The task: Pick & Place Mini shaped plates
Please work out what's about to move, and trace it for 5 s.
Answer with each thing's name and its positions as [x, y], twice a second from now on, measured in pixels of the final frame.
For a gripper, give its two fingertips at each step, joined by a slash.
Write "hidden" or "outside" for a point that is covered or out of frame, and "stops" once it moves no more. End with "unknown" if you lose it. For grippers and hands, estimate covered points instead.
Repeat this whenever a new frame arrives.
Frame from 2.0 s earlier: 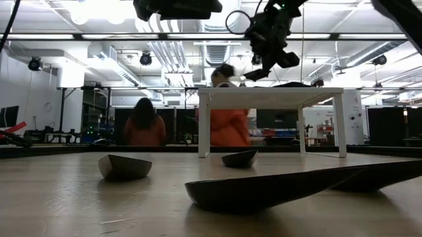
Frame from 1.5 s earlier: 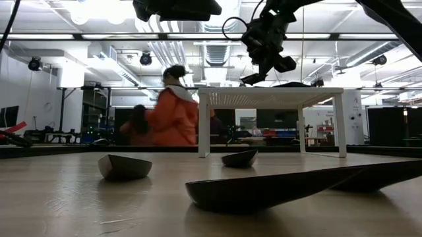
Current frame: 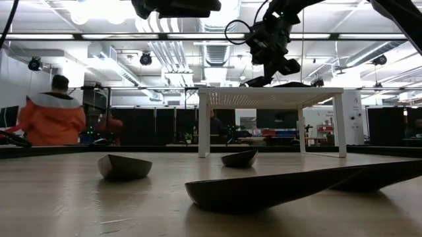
robot's left gripper: [207, 13]/[217, 7] [207, 13]/[217, 7] [207, 13]/[217, 7] [206, 16]/[216, 11] [205, 16]/[215, 12] [193, 0]/outside [184, 1]/outside [167, 37]/[175, 21] [144, 62]/[151, 35] [59, 123]/[82, 96] [76, 142]/[101, 118]
robot's right gripper: [266, 78]/[266, 78] [265, 80]/[266, 80] [261, 75]/[265, 79] [255, 62]/[257, 65] [216, 21]/[216, 21] [187, 16]/[187, 16] [213, 9]/[213, 10] [238, 11]/[238, 11] [256, 11]/[256, 11] [266, 31]/[266, 31] [270, 31]/[270, 31]

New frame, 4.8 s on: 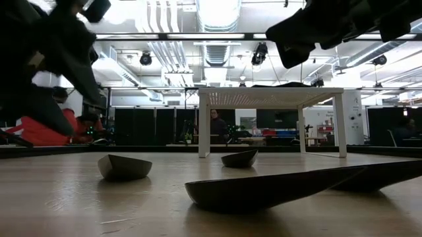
black leaf-shaped mini plate: [125, 167] [125, 167] [125, 167] [125, 167] [127, 168] [129, 168] [139, 133] [150, 89] [161, 45] [171, 39] [186, 43]
robot's left gripper: [67, 128]/[93, 102] [85, 140]/[107, 119] [87, 159]/[109, 137] [84, 176]/[108, 155] [96, 173]/[110, 161] [107, 168]/[115, 161] [115, 163]/[115, 163] [135, 121]/[135, 121] [164, 60]/[164, 60] [171, 47]/[171, 47] [181, 46]/[181, 46]
robot's right gripper: [268, 34]/[268, 34] [271, 31]/[271, 31] [272, 32]/[272, 32] [273, 32]/[273, 32] [273, 33]/[273, 33] [274, 34]/[274, 34] [275, 37]/[274, 37] [274, 36]/[274, 36] [279, 23]/[279, 23] [292, 11]/[291, 11] [301, 27]/[301, 27]

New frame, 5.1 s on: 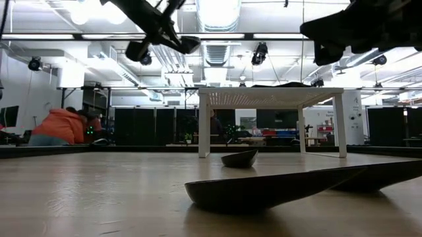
black leaf-shaped mini plate: [189, 45] [207, 63] [218, 82] [221, 87] stops
robot's left gripper: [184, 49]/[184, 49] [200, 65]/[200, 65] [208, 83]/[208, 83] [214, 90]/[214, 90] [214, 89]/[217, 88] [206, 77]/[210, 75] [205, 58]/[209, 55] [231, 23]/[235, 16] [216, 47]/[219, 38] [207, 48]/[211, 39] [208, 47]/[211, 38]
robot's right gripper: [301, 29]/[301, 29] [301, 28]/[301, 28] [303, 32]/[303, 32] [303, 33]/[303, 33] [303, 33]/[303, 33] [303, 34]/[303, 34] [304, 39]/[304, 39] [306, 48]/[306, 48] [289, 48]/[289, 48] [287, 51]/[287, 51] [289, 54]/[289, 55]

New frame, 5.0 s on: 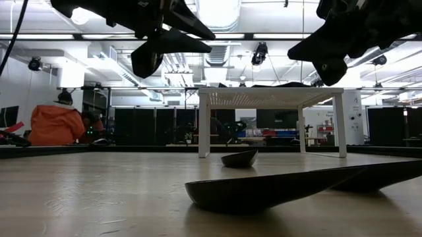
robot's left gripper: [208, 47]/[211, 38] [207, 49]/[211, 40] [207, 49]/[210, 40] [204, 54]/[208, 46] [180, 88]/[185, 81] [201, 127]/[208, 119] [200, 141]/[207, 135] [201, 159]/[209, 152] [209, 162]/[216, 156] [217, 154]/[224, 147] [217, 155]/[224, 148]
robot's right gripper: [289, 54]/[289, 55] [291, 63]/[291, 63] [290, 69]/[290, 69] [290, 71]/[290, 71] [291, 74]/[291, 74] [291, 74]/[291, 74] [292, 75]/[292, 75] stops

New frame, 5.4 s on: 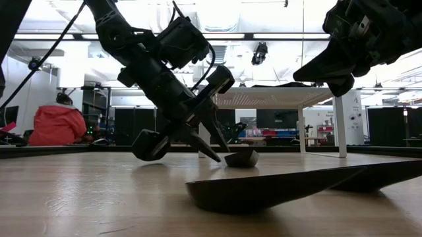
black leaf-shaped mini plate: [242, 159] [244, 158] [246, 151] [246, 114] [237, 67] [232, 55] [229, 65] [227, 76] [224, 81] stops
robot's left gripper: [216, 157]/[223, 151] [222, 162]/[229, 155] [224, 164]/[225, 163] [232, 123]/[232, 123] [233, 67]/[233, 67] [211, 64]/[211, 64] [216, 69]/[216, 69] [221, 77]/[221, 77] [213, 83]/[213, 83] stops
robot's right gripper: [294, 77]/[294, 77] [294, 78]/[294, 78] [295, 80]/[295, 80] [295, 80]/[295, 80] [295, 80]/[295, 81] [295, 80]/[295, 80] [296, 84]/[296, 84] [297, 84]/[297, 84] [299, 88]/[299, 88] stops

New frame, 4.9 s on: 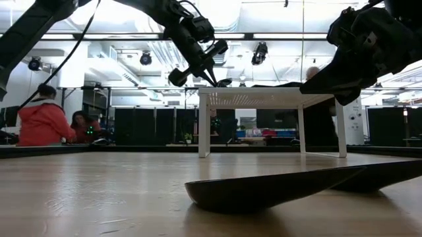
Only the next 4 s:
robot's left gripper: [214, 84]/[214, 84] [215, 84]/[215, 84] [213, 85]/[217, 82] [215, 73]/[219, 69] [223, 50]/[227, 46] [238, 45]/[242, 39] [237, 33]/[239, 23] [227, 7]/outside outside
robot's right gripper: [300, 90]/[300, 90] [300, 90]/[300, 90] [300, 91]/[300, 91] [301, 91]/[300, 91] [301, 91]/[301, 92] [308, 81]/[308, 82] [327, 96]/[327, 101] [375, 129]/[377, 138] [395, 151]/[402, 162]

